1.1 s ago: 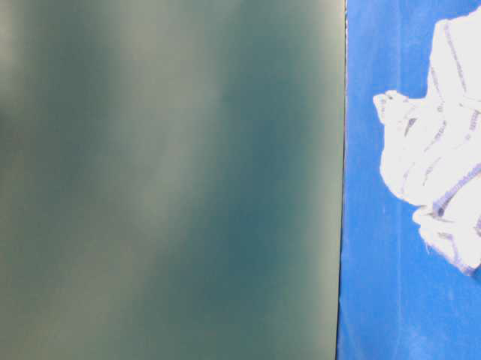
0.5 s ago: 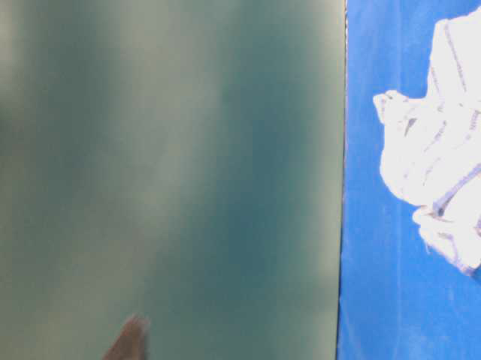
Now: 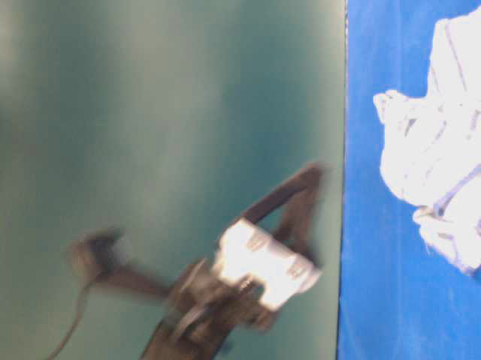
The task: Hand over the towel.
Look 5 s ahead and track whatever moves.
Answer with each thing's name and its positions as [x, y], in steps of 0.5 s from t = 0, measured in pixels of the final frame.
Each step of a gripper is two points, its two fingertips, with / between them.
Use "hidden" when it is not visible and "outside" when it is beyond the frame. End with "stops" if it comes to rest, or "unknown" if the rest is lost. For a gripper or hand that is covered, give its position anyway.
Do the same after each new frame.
white towel with blue stripes: [445, 146] [451, 146] [435, 130] [364, 142] [259, 172] [154, 202] [114, 220] [121, 253] [124, 277] [124, 277] [131, 272]
left gripper: [317, 165]/[325, 169] [461, 126]/[464, 134] [412, 129]/[416, 135] [322, 160]/[327, 165] [207, 210]/[214, 213] [92, 259]/[101, 261] [46, 279]/[55, 281] [43, 281]/[52, 282] [39, 282]/[48, 284] [39, 283]/[48, 284] outside
right gripper: outside outside outside outside outside [110, 7]/[126, 5] [120, 104]/[138, 111] [138, 271]/[150, 252] [141, 309]/[151, 293] [150, 303]/[155, 295] [153, 287]/[156, 280]

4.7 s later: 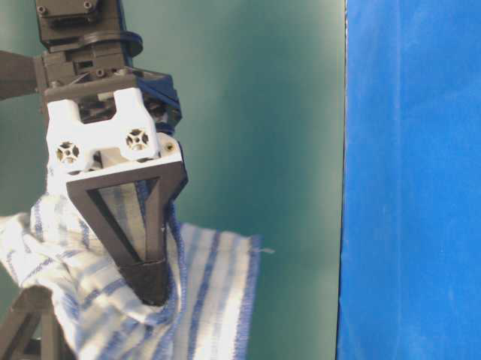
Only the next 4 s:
white towel with blue stripes: [128, 277] [135, 267] [231, 222] [370, 234] [417, 241] [422, 242] [427, 243] stops
right gripper: [155, 303]/[159, 296] [151, 271]/[154, 265] [186, 258]/[190, 252] [401, 248]/[401, 240] [428, 237]/[427, 229] [364, 226]/[366, 218] [300, 215]/[305, 207] [152, 150]/[162, 144] [79, 108]/[92, 102]

